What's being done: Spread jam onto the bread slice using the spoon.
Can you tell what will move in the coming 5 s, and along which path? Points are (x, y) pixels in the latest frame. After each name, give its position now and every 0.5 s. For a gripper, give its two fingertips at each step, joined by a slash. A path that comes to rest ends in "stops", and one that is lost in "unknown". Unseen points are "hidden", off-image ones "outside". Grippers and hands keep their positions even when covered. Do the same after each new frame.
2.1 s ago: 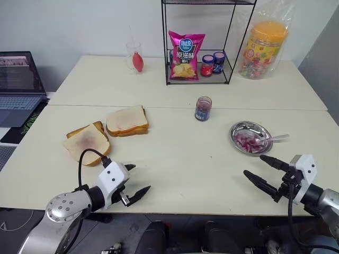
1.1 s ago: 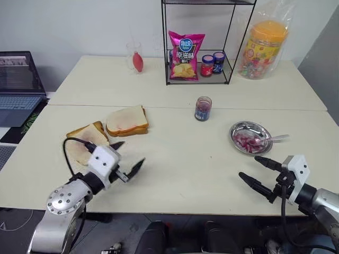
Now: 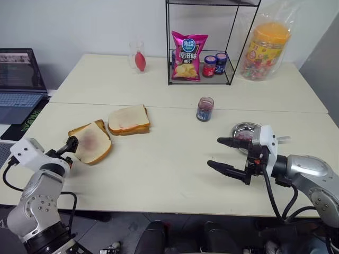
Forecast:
white bread slice: (87, 144) (87, 144) (86, 140) (97, 141) (161, 160) (177, 169) (178, 167) stops
left gripper: (71, 147)/(76, 138) (79, 148)/(84, 138) (76, 142)/(77, 135) (84, 139)/(84, 134) (150, 149)/(153, 145) (166, 156)/(170, 153) (161, 154)/(169, 152) (154, 147)/(167, 153) (177, 132)/(186, 161) (195, 139)/(198, 173) (200, 141)/(202, 175)
right gripper: (207, 162)/(217, 140) (207, 160)/(218, 138) (206, 159)/(217, 137) (207, 162)/(218, 139) (219, 180)/(226, 154) (220, 186)/(228, 159) (220, 183)/(228, 156) (228, 172)/(240, 149) (268, 133)/(285, 125) (290, 136)/(291, 129) (285, 136)/(285, 129)

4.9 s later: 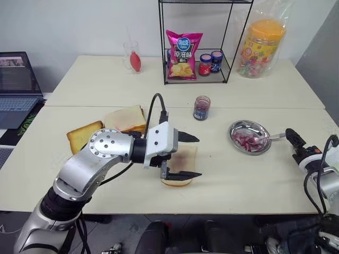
metal spoon: (268, 140) (266, 139) (268, 133) (270, 127) (269, 118) (238, 102) (208, 86) (203, 92) (202, 97) stops
left gripper: (200, 140)/(202, 174) (200, 144)/(202, 177) (193, 135)/(198, 165) (185, 125)/(194, 152) (176, 116)/(189, 140) (167, 111)/(183, 132) (158, 105)/(176, 124) (150, 112)/(167, 129) (150, 112)/(167, 129) (151, 111)/(168, 128) (152, 110)/(169, 127)
right gripper: (287, 136)/(288, 130) (276, 134)/(275, 126) (278, 126)/(277, 119) (280, 118)/(278, 112) (277, 107)/(275, 102) (244, 90)/(242, 85) (210, 74)/(209, 69) (202, 82)/(201, 78) (200, 87)/(199, 84) (203, 87)/(202, 83) (206, 86)/(204, 81)

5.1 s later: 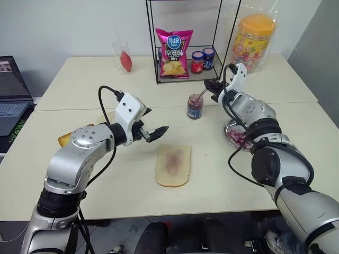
metal spoon: (202, 94) (203, 92) (204, 90) (206, 87) (208, 82) (188, 112) (174, 141) (173, 148) (175, 145) (179, 142) (178, 146)
left gripper: (152, 110)/(169, 126) (153, 109)/(170, 126) (154, 108)/(171, 126) (153, 108)/(170, 126) (150, 111)/(167, 129) (138, 141)/(152, 162) (131, 162)/(145, 185) (137, 159)/(152, 182) (142, 157)/(156, 180) (141, 158)/(156, 180) (139, 158)/(154, 180)
right gripper: (207, 86)/(205, 81) (208, 84)/(207, 78) (211, 81)/(210, 76) (215, 79)/(214, 73) (219, 74)/(218, 68) (195, 100)/(193, 96) (175, 128)/(173, 124) (171, 136)/(169, 133) (168, 136)/(167, 133) (177, 130)/(175, 127) (181, 133)/(179, 130)

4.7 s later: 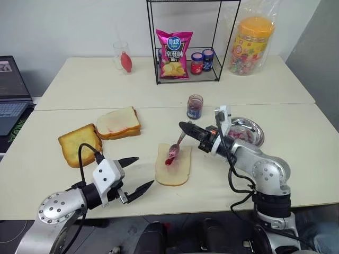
metal spoon: (180, 140) (176, 150) (189, 155) (182, 157) (182, 159) (189, 159) (191, 160) (196, 143) (254, 125) (259, 128) (261, 132)
left gripper: (139, 158)/(155, 180) (139, 158)/(154, 180) (141, 159)/(155, 182) (143, 163)/(156, 187) (144, 167)/(157, 191) (144, 167)/(157, 192) (145, 165)/(158, 190) (148, 162)/(159, 187) (199, 133)/(210, 160) (210, 130)/(223, 155) (218, 129)/(233, 152)
right gripper: (181, 127)/(179, 123) (181, 138)/(179, 134) (196, 142)/(194, 138) (189, 146)/(187, 141) (188, 148)/(186, 143) (196, 148)/(194, 143) (200, 151)/(198, 147) (207, 133)/(205, 128) (268, 117)/(266, 112) (270, 122)/(269, 117) (268, 128)/(267, 122)

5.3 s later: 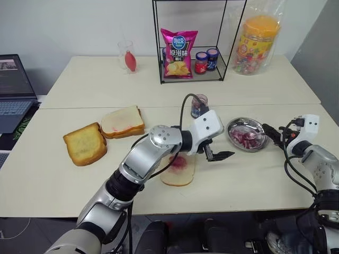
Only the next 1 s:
left gripper: (220, 130)/(235, 153) (213, 121)/(227, 143) (130, 131)/(144, 153)
right gripper: (264, 131)/(263, 125) (281, 107)/(302, 109) (256, 151)/(271, 135)

